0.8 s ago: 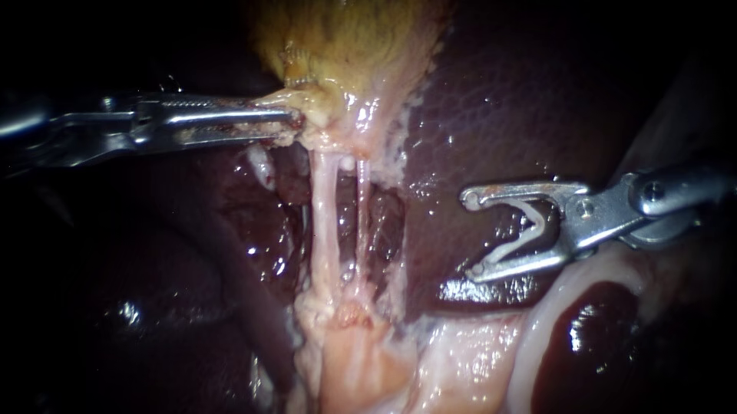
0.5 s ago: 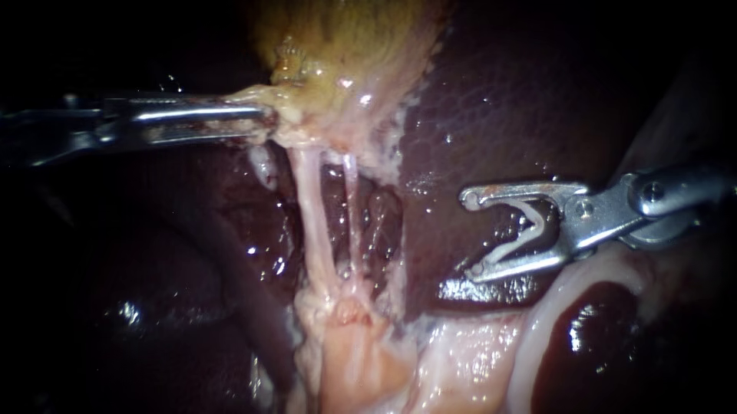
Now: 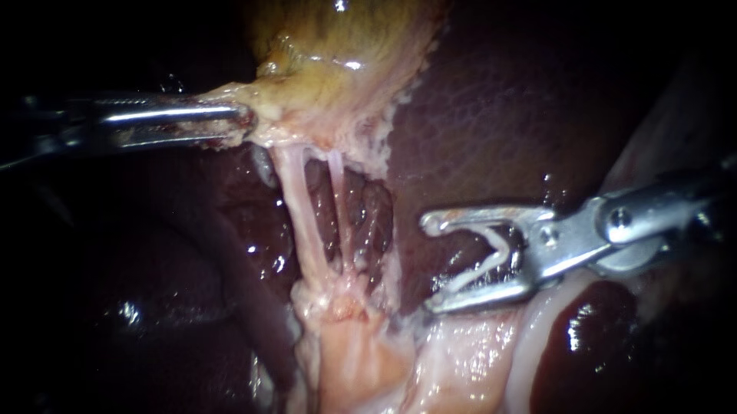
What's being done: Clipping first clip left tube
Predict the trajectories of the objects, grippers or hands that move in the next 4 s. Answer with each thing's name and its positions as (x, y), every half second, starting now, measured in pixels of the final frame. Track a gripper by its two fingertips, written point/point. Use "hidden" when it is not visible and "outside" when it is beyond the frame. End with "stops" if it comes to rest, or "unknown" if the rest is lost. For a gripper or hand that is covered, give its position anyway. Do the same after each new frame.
white surgical clip: (477, 259) (400, 284) (369, 277) (344, 268) (327, 288) (313, 315) (300, 336) (291, 332) (283, 329)
thick pale tube: (304, 224) (304, 224) (304, 225) (302, 225) (300, 234) (297, 245) (294, 253) (291, 253) (288, 253)
right gripper: (423, 222)/(426, 307) (353, 248)/(352, 330) (327, 244)/(323, 321) (307, 234)/(296, 310) (288, 255)/(280, 330) (269, 282)/(267, 358) (253, 306)/(255, 376) (244, 315)/(244, 353) (237, 322)/(235, 335)

